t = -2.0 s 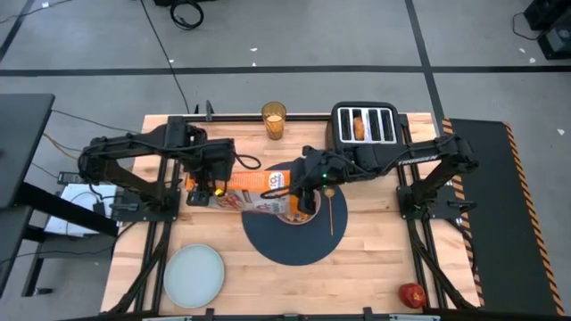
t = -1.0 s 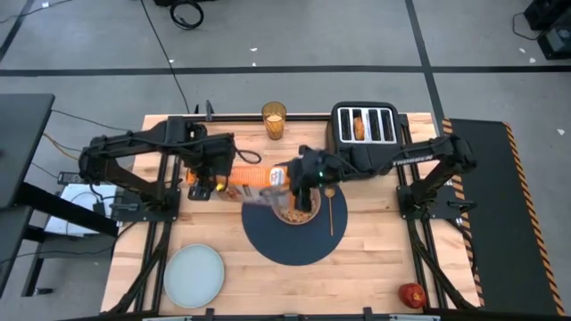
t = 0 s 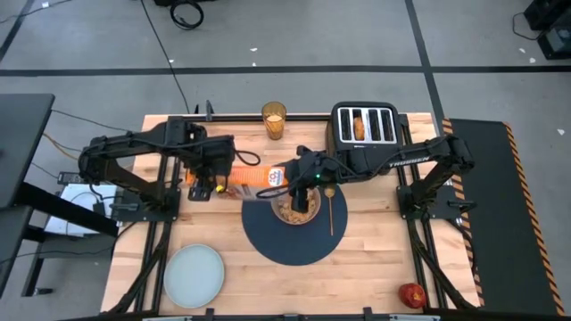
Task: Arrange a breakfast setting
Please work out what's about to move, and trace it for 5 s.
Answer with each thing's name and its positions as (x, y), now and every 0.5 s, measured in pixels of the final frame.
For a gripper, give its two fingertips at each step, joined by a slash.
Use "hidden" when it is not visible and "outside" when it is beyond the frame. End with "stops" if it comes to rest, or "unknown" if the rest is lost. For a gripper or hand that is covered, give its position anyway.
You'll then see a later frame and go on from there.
orange cereal bag: (247, 183) (247, 182) (247, 181) (249, 178) (253, 172) (254, 173) (257, 177) (261, 178) (266, 178) stops
robot's left gripper: (217, 171)/(214, 187) (218, 169)/(215, 185) (217, 170)/(215, 186) (219, 169)/(216, 186) (218, 164)/(216, 181) (215, 171)/(214, 188) (222, 178)/(220, 194) (237, 181)/(235, 197) (237, 180)/(235, 199) (245, 175)/(244, 194) (258, 176)/(257, 195)
robot's right gripper: (278, 188)/(279, 176) (277, 185)/(278, 173) (288, 188)/(289, 175) (303, 179)/(305, 165) (317, 176)/(320, 161) (310, 186)/(314, 170) (292, 191)/(296, 174) (294, 193)/(295, 184) (295, 184)/(295, 183) stops

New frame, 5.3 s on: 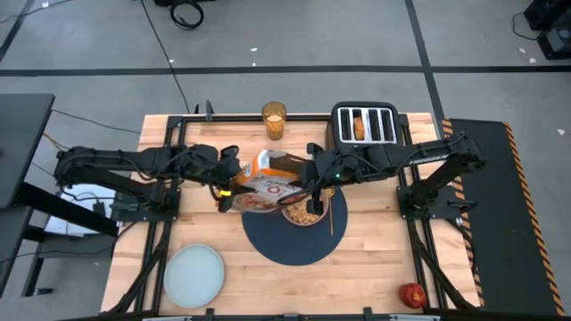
orange cereal bag: (270, 181) (247, 160) (222, 127) (200, 121) (205, 122) (211, 123) (208, 124) (192, 119) stops
robot's left gripper: (256, 181)/(256, 190) (225, 161)/(225, 165) (209, 136)/(210, 136) (198, 136)/(198, 136) (203, 138)/(208, 140) (203, 132)/(219, 139) (192, 119)/(202, 121) (178, 114)/(179, 114) (175, 113)/(179, 113) (168, 106)/(184, 108) (156, 88)/(173, 92)
robot's right gripper: (289, 183)/(289, 181) (305, 175)/(306, 160) (306, 196)/(308, 180) (302, 208)/(304, 192) (299, 209)/(302, 193) (300, 209)/(303, 194) (300, 209)/(303, 194) (301, 210)/(303, 195) stops

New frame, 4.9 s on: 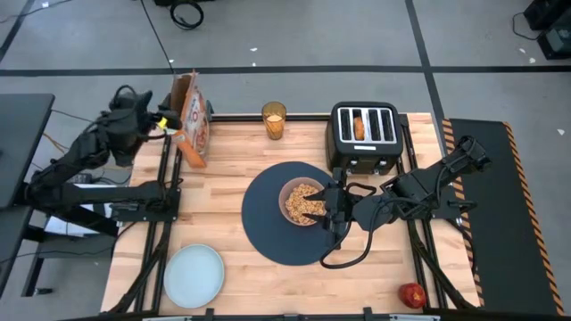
light blue plate: (194, 276) (194, 276) (194, 276) (194, 276) (194, 276) (194, 276) (194, 276) (195, 277) (195, 276) (196, 266) (249, 214)
robot's left gripper: (154, 91)/(171, 94) (182, 90)/(191, 103) (223, 173)/(220, 191) (216, 257)/(217, 275) (200, 316)/outside (200, 304)/(208, 319) (206, 294)/(212, 305) (211, 299)/(213, 304) (207, 296)/(211, 304) (203, 293)/(203, 294) (240, 241)/(240, 242)
robot's right gripper: (302, 214)/(304, 199) (299, 205)/(302, 191) (297, 199)/(301, 185) (297, 201)/(300, 187) (301, 217)/(302, 203) (294, 260)/(294, 245) (285, 283)/(284, 268) (291, 297)/(289, 281) (295, 306)/(292, 290) (299, 311)/(296, 295) (316, 288)/(317, 274)

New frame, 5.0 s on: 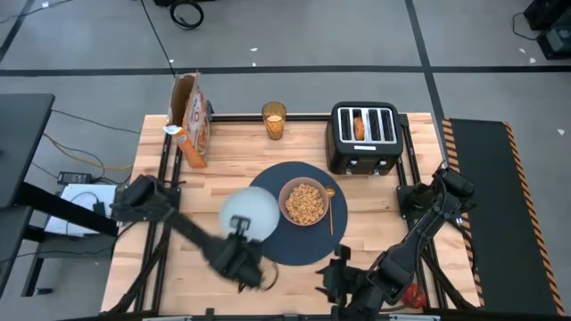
pink cereal bowl: (303, 202) (303, 202) (304, 199) (305, 197) (305, 197) (305, 198) (304, 202) (302, 210) stops
robot's left gripper: (240, 241)/(240, 242) (241, 232)/(241, 233) (239, 235)/(237, 243) (229, 235)/(230, 251) (233, 239)/(235, 255) (237, 243)/(240, 258) (223, 234)/(228, 247) (196, 220)/(204, 229) (213, 219)/(218, 229) (221, 236)/(223, 247) (219, 234)/(222, 245)
robot's right gripper: (316, 288)/(317, 274) (322, 293)/(323, 278) (301, 248)/(303, 234) (298, 237)/(299, 224) (299, 228)/(300, 215) (305, 221)/(305, 211) (303, 229)/(303, 228) (305, 238)/(305, 237) (305, 244)/(304, 237) (296, 238)/(296, 229) (316, 204)/(320, 196)

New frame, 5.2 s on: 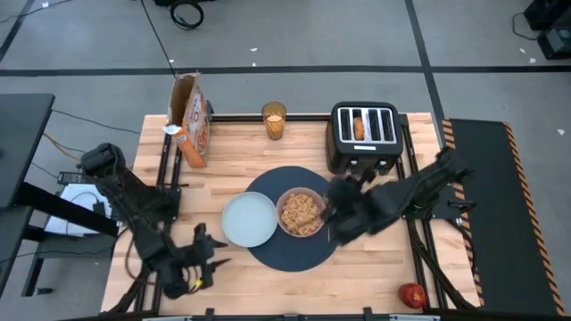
bagel half: (359, 128) hidden (359, 128) (359, 128) (359, 127) (333, 139) (304, 167) (284, 198) (268, 213) (254, 217) (242, 221)
robot's left gripper: (230, 246)/(232, 259) (238, 246)/(240, 261) (247, 237)/(250, 252) (250, 232)/(254, 246) (252, 228)/(256, 242) (250, 210)/(257, 225) (257, 192)/(260, 215) (271, 206)/(268, 229) (274, 205)/(272, 220) (271, 209)/(271, 213) (242, 220)/(242, 224)
robot's right gripper: (328, 189)/(334, 181) (354, 138)/(369, 132) (356, 126)/(369, 124) (350, 131)/(361, 129) (356, 127)/(361, 126) (340, 122)/(344, 119) (302, 215)/(300, 208) (287, 217)/(285, 209) (281, 215)/(280, 207) (286, 219)/(283, 205) (309, 211)/(309, 190)

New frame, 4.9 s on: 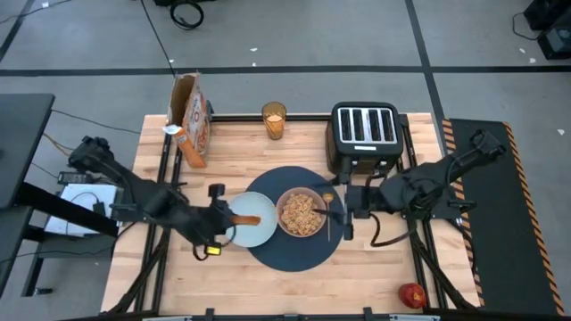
bagel half: (243, 220) (240, 222) (238, 224) (234, 228) (236, 225) (237, 223) (238, 223) (239, 224) stops
robot's left gripper: (242, 217)/(242, 221) (247, 225)/(247, 228) (240, 222)/(240, 227) (232, 231)/(231, 242) (234, 227)/(232, 240) (241, 219)/(241, 235) (216, 199)/(221, 213) (211, 206)/(217, 219) (216, 207)/(222, 220) (220, 209)/(226, 223) (223, 212)/(228, 226)
robot's right gripper: (310, 209)/(310, 187) (298, 215)/(299, 196) (298, 216)/(299, 197) (299, 216)/(299, 197) (299, 218)/(299, 199) (307, 221)/(308, 203) (363, 242)/(366, 226) (389, 286)/(393, 266) (421, 313)/(428, 291) (416, 304)/(421, 291) (419, 302)/(421, 295)

